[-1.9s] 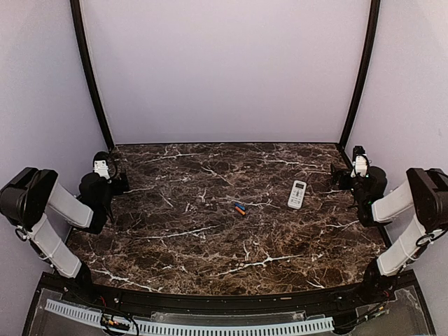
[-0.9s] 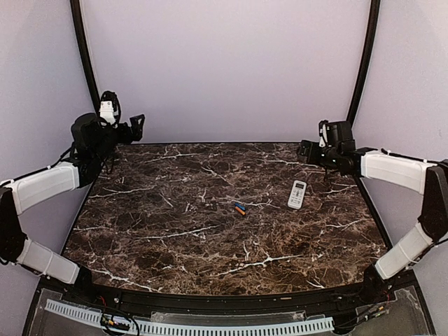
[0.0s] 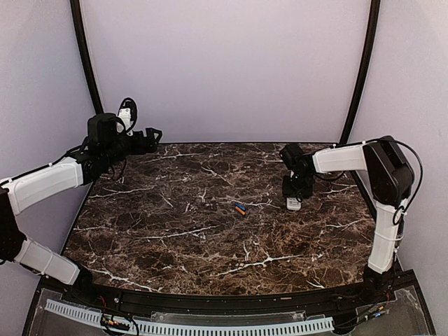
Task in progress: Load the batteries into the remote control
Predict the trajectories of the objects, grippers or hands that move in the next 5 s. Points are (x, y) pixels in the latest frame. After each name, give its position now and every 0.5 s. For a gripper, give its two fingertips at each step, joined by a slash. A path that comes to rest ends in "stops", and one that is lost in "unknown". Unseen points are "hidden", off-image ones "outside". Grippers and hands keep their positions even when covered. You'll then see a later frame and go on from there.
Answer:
white remote control: (294, 196) (260, 171) (236, 201) (228, 210) (226, 207) (228, 197) (230, 190) (230, 191) (229, 196) (229, 198) (235, 213)
white battery cover: hidden hidden hidden hidden hidden hidden hidden hidden hidden (243, 198) (244, 210)
robot's left gripper: (139, 134)/(161, 133) (172, 137)/(186, 158) (207, 180)/(203, 211) (216, 201)/(211, 218) (216, 204)/(214, 211) (217, 194)/(217, 203) (219, 190)/(220, 196) (220, 197)/(220, 203) (220, 199)/(220, 205) (220, 202)/(220, 208) (214, 180)/(220, 210)
robot's right gripper: (287, 194)/(299, 195) (253, 173)/(261, 170) (229, 205)/(234, 197) (219, 217)/(224, 208) (219, 219)/(223, 210) (227, 197)/(234, 169) (239, 195)/(247, 168) (232, 204)/(235, 191) (232, 207)/(233, 195) (232, 203)/(232, 198) (234, 212)/(235, 209)

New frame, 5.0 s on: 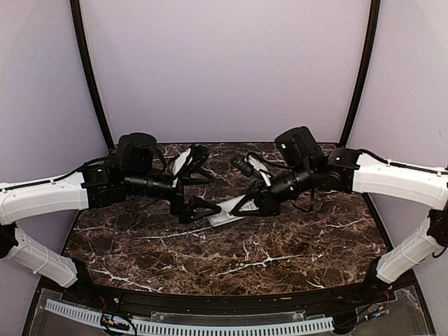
white remote control: (234, 210) (241, 255) (242, 252) (242, 252) (242, 252) (243, 251) (243, 251) (242, 232) (240, 205) (240, 201) (239, 200)
white battery cover: (244, 207) (247, 250) (248, 248) (248, 248) (248, 248) (249, 248) (249, 248) (248, 228) (247, 200) (247, 197) (246, 197)
robot's left gripper: (214, 180)/(220, 210) (208, 181)/(216, 212) (208, 187)/(216, 217) (222, 233)/(223, 263) (224, 244)/(227, 269) (226, 247)/(229, 263) (227, 248)/(229, 262) (222, 234)/(226, 249) (223, 200)/(230, 217) stops
robot's right gripper: (234, 212)/(235, 209) (239, 254)/(242, 254) (240, 252)/(250, 252) (242, 241)/(261, 239) (252, 234)/(262, 233) (251, 240)/(257, 240) (251, 245)/(259, 244) (256, 222)/(275, 222) (251, 211)/(266, 211) (245, 204)/(250, 204) (243, 203)/(245, 203)

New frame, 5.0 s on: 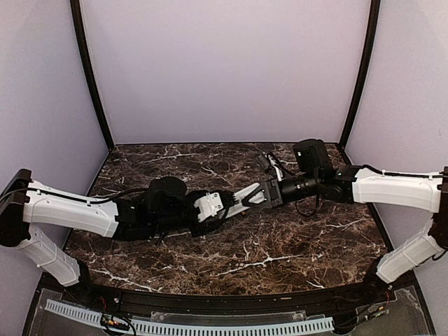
white remote control: (239, 200) (239, 200) (239, 193) (237, 193) (236, 193) (234, 194) (233, 192) (225, 171) (223, 165) (225, 171) (233, 176)
white battery cover: (246, 197) (246, 197) (245, 189) (244, 188) (243, 189) (241, 190) (239, 188) (230, 165) (227, 158) (229, 165) (237, 171)
robot's left gripper: (222, 200)/(228, 219) (224, 201)/(230, 217) (222, 194)/(230, 210) (221, 194)/(229, 209) (220, 195)/(228, 210) (218, 195)/(226, 210) (218, 193)/(226, 209) (207, 170)/(219, 185) (207, 168)/(219, 184) (216, 172)/(231, 201) (227, 188)/(229, 210)
robot's right gripper: (243, 203)/(245, 203) (242, 204)/(244, 204) (255, 182)/(267, 178) (245, 183)/(258, 180) (241, 182)/(253, 180) (238, 186)/(250, 184) (238, 182)/(253, 178) (237, 168)/(250, 166) (219, 165)/(223, 163) (222, 169)/(223, 167) (231, 179)/(230, 175)

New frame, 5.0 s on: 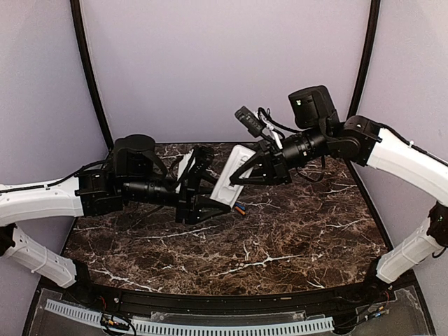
white remote control: (233, 176) (232, 181) (232, 179) (218, 160) (215, 155) (215, 155) (214, 154) (213, 153) (212, 154) (212, 154) (213, 161)
white battery cover: (237, 171) (237, 176) (237, 173) (223, 158) (219, 155) (219, 155) (218, 154) (217, 153) (224, 177) (235, 228) (253, 225)
robot's left gripper: (227, 189)/(229, 209) (231, 198)/(232, 205) (229, 191)/(231, 197) (216, 171)/(220, 176) (214, 170)/(218, 175) (215, 171)/(219, 176) (214, 170)/(219, 175) (213, 169)/(218, 174) (212, 169)/(216, 174) (212, 169)/(216, 174) (209, 178)/(214, 183)
robot's right gripper: (231, 180)/(230, 176) (228, 188)/(227, 182) (236, 185)/(241, 158) (231, 193)/(235, 148) (215, 189)/(219, 143) (214, 184)/(219, 143) (215, 182)/(220, 143) (214, 179)/(219, 141) (213, 179)/(217, 140) (217, 188)/(217, 155) (231, 199)/(234, 169)

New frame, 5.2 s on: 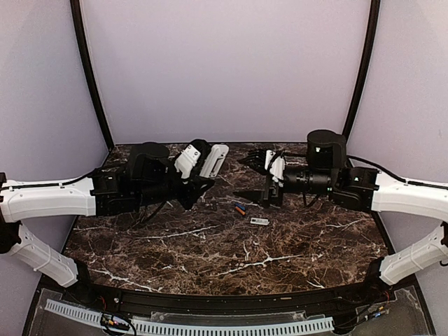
white remote control: (213, 164) (223, 176) (225, 189) (225, 197) (234, 213) (248, 239) (254, 245) (255, 255) (255, 255) (254, 254) (243, 249)
robot's left gripper: (208, 178)/(213, 182) (219, 189)/(222, 195) (221, 202)/(222, 209) (221, 208)/(222, 215) (210, 185)/(222, 216) (194, 170)/(215, 195) (192, 168)/(213, 193) (191, 168)/(213, 192) (184, 162)/(207, 185) (183, 161)/(206, 184) (179, 158)/(203, 179)
robot's right gripper: (234, 193)/(239, 163) (239, 176)/(247, 146) (229, 190)/(229, 175) (228, 195)/(227, 188) (233, 197)/(236, 193) (253, 227)/(258, 228) (261, 240)/(271, 244) (261, 237)/(283, 237) (251, 265)/(254, 238) (255, 261)/(254, 248) (237, 253)/(236, 242)

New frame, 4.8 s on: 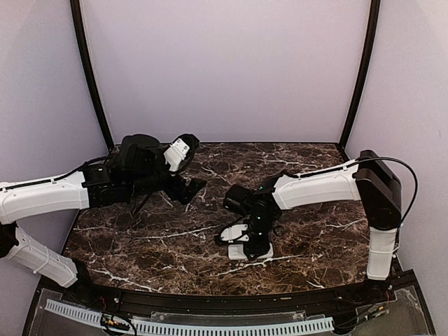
white remote control: (251, 251) (229, 244) stops
orange battery: hidden hidden (240, 211) (240, 211) (240, 211) hidden (239, 211) (237, 208) (233, 204) (237, 209) (244, 219)
robot's left gripper: (182, 160)/(205, 182) (176, 156)/(200, 177) (172, 151)/(197, 171) (171, 146)/(196, 165) (171, 151)/(196, 168) (171, 153)/(196, 170) (171, 154)/(196, 170) (172, 154)/(196, 171) (182, 167)/(196, 190) (186, 162)/(201, 185) (158, 152)/(177, 166)
robot's right gripper: (250, 258)/(249, 247) (228, 252)/(227, 236) (212, 224)/(217, 204) (237, 196)/(249, 190) (241, 211)/(250, 207) (241, 215)/(247, 212) (242, 215)/(243, 214) (238, 217)/(239, 216) (237, 205)/(238, 204) (243, 217)/(244, 216) (252, 221)/(252, 220)

